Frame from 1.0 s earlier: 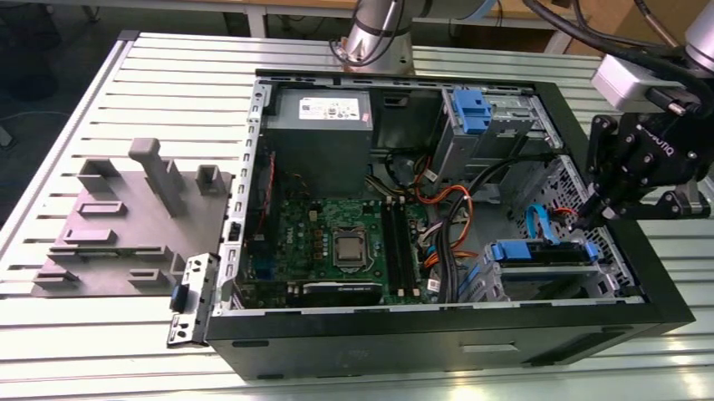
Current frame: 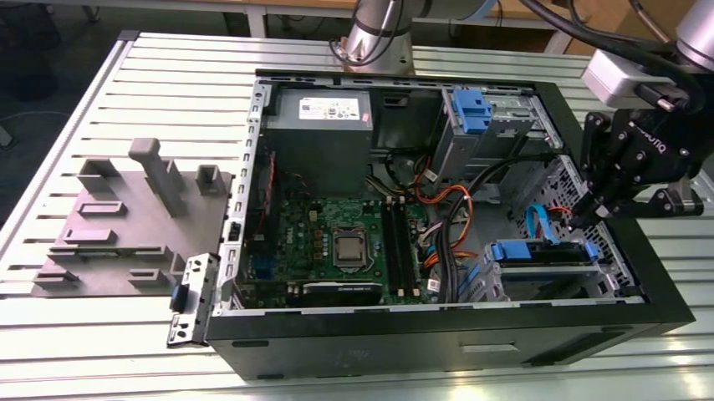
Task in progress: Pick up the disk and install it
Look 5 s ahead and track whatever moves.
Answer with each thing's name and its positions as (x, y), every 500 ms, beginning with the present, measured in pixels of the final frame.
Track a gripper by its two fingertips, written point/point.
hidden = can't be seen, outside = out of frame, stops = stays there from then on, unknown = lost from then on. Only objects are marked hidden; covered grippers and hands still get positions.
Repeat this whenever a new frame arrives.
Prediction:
gripper: (593, 215)/(597, 220) (588, 217)/(591, 222) (588, 223)/(592, 228) (589, 229)/(593, 234) (590, 233)/(593, 239) (590, 238)/(594, 243) (590, 238)/(593, 243) (590, 238)/(593, 244) (588, 235)/(595, 247) stops

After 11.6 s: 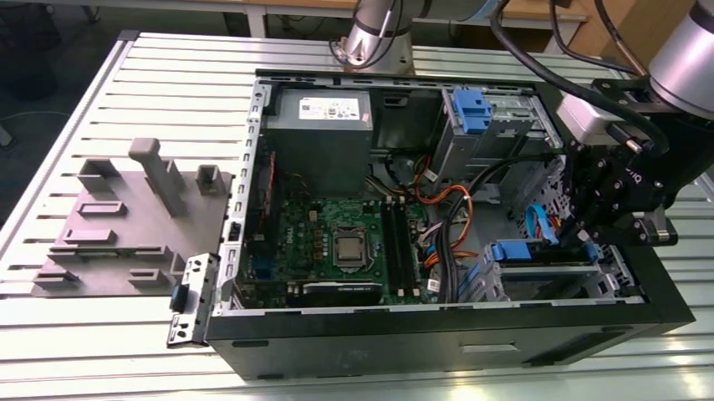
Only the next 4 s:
gripper: (576, 238)/(579, 243) (575, 239)/(579, 244) (575, 240)/(578, 245) (575, 240)/(578, 245) (573, 237)/(579, 248) (574, 235)/(581, 246) (582, 227)/(589, 238) (587, 221)/(594, 233) (587, 221)/(594, 232)

